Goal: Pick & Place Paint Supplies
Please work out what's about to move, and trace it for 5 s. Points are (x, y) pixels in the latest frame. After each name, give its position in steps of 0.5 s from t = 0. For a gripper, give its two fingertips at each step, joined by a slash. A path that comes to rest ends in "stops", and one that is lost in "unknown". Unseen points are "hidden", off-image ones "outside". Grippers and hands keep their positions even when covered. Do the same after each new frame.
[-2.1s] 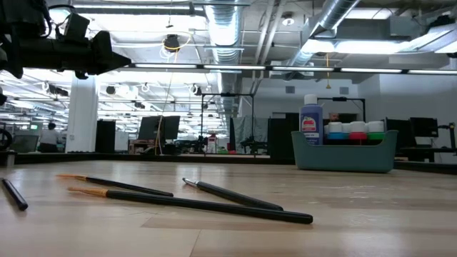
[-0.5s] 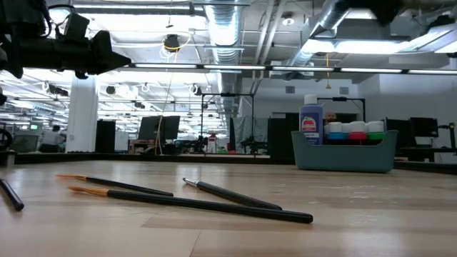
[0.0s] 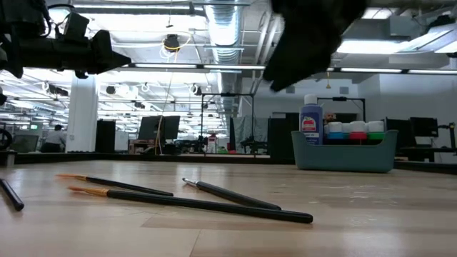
black paintbrush with silver ferrule: (233, 196) (233, 196) (234, 197) (238, 198) (269, 202) (284, 205) (284, 205) (284, 205) (284, 205) (283, 204) (302, 204)
right gripper: (265, 79)/(273, 90) (196, 143)/(214, 143) (176, 181)/(196, 177) (183, 181)/(201, 178) (201, 177)/(215, 173) (209, 165)/(224, 163) (208, 148)/(228, 152) (207, 161)/(230, 161) (207, 181)/(231, 179) (223, 185)/(235, 182) (261, 179)/(265, 178)

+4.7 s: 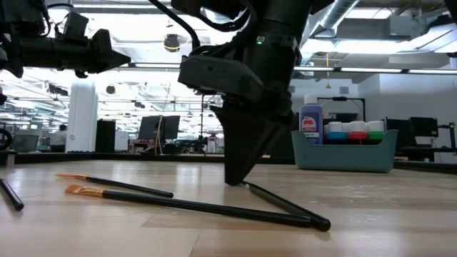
black paintbrush with silver ferrule: (283, 203) (314, 205) (348, 208) (383, 211) (417, 213) (418, 215) (395, 211) (389, 203) (369, 195) (387, 106) hidden
right gripper: (231, 184)/(236, 182) (281, 176)/(285, 175) (297, 175)/(312, 172) (312, 174)/(338, 170) (327, 173)/(365, 167) (326, 184)/(382, 181) (298, 189)/(344, 188) (297, 190)/(320, 187) (304, 183)/(312, 182) (323, 92)/(330, 91) outside

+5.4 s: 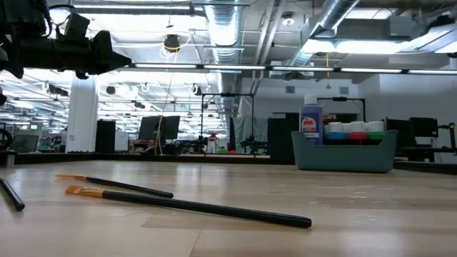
thin paintbrush with orange bristles: (116, 185) (116, 185) (116, 185) (116, 185) (116, 185) (116, 185) (116, 185) (116, 185) (116, 185) (118, 185) (137, 173)
right gripper: outside outside outside outside outside outside (123, 72)/(146, 86) (95, 106)/(128, 112) (67, 141)/(110, 138) (70, 165)/(108, 160) (94, 167)/(122, 163)

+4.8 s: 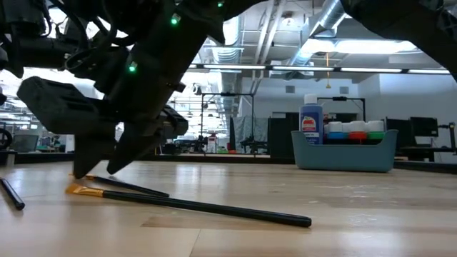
thin paintbrush with orange bristles: (120, 185) (162, 155) (203, 125) (280, 30) hidden hidden hidden hidden hidden hidden hidden
right gripper: (77, 178)/(110, 173) (120, 150)/(141, 147) (162, 122)/(171, 121) (238, 24)/(242, 25) outside outside outside outside outside outside outside

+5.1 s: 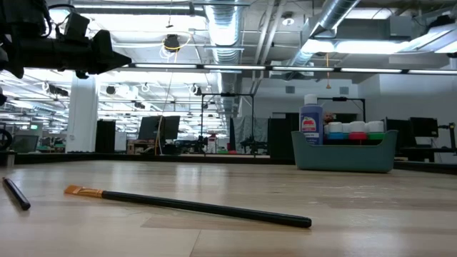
wide flat paintbrush with orange bristles: (189, 205) (189, 205) (189, 205) (189, 205) (190, 204) (196, 203) (221, 197) (246, 182) (267, 140) hidden hidden
right gripper: outside outside (120, 33)/(137, 49) (77, 89)/(100, 97) (65, 137)/(97, 137) (63, 177)/(100, 171) (106, 182)/(126, 178) (143, 174)/(151, 173) (159, 129)/(166, 129) outside outside

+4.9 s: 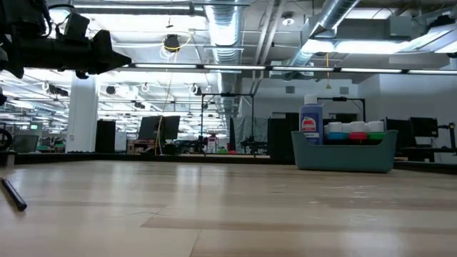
right gripper: outside outside outside outside outside outside outside outside outside (0, 104)/(16, 113) (0, 141)/(24, 142)

